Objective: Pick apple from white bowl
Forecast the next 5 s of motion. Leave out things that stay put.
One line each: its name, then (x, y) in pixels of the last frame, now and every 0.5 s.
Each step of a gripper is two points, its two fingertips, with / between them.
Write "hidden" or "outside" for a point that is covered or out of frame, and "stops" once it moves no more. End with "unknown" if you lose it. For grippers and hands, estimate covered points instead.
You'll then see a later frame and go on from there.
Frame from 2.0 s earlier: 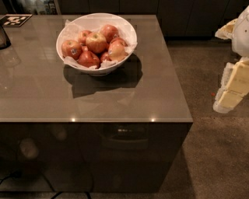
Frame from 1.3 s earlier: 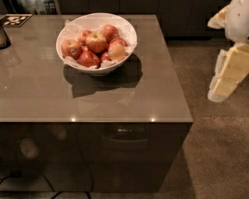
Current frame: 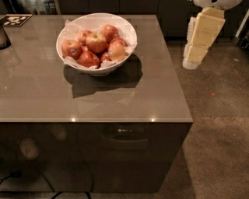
robot gripper: (189, 67)/(182, 0) (164, 55)/(159, 0) (140, 45)/(138, 0) (131, 40)/(130, 0) (109, 32)/(111, 0) (106, 34)/(109, 0) (96, 42)/(99, 0) (95, 42)/(99, 1) (93, 48)/(98, 9) (92, 53)/(97, 17) (91, 57)/(95, 22)

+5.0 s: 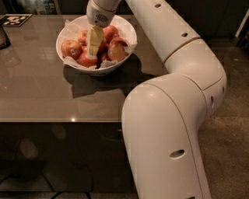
robot gripper: (91, 57)/(95, 22) (90, 56)/(94, 27) (90, 51)/(93, 32) (90, 50)/(93, 33) (89, 50)/(93, 33) (89, 50)/(93, 33) (89, 50)/(93, 33) (90, 52)/(94, 31) (91, 59)/(96, 25) (93, 58)/(98, 24) (94, 59)/(99, 24)

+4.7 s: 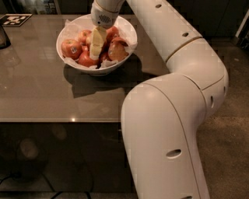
red and yellow apple: (97, 43) (97, 43) (97, 42) (96, 42) (96, 42) (96, 42) (96, 42) (94, 38) (91, 28) (87, 18) (84, 10)
robot gripper: (94, 58)/(99, 24) (94, 59)/(99, 25) (95, 60)/(100, 27) (96, 60)/(101, 30) (96, 56)/(100, 34) (96, 54)/(99, 37) (96, 53)/(99, 37) (95, 50)/(97, 33) (91, 41)/(94, 24) (88, 32)/(91, 14) (85, 24)/(88, 6)

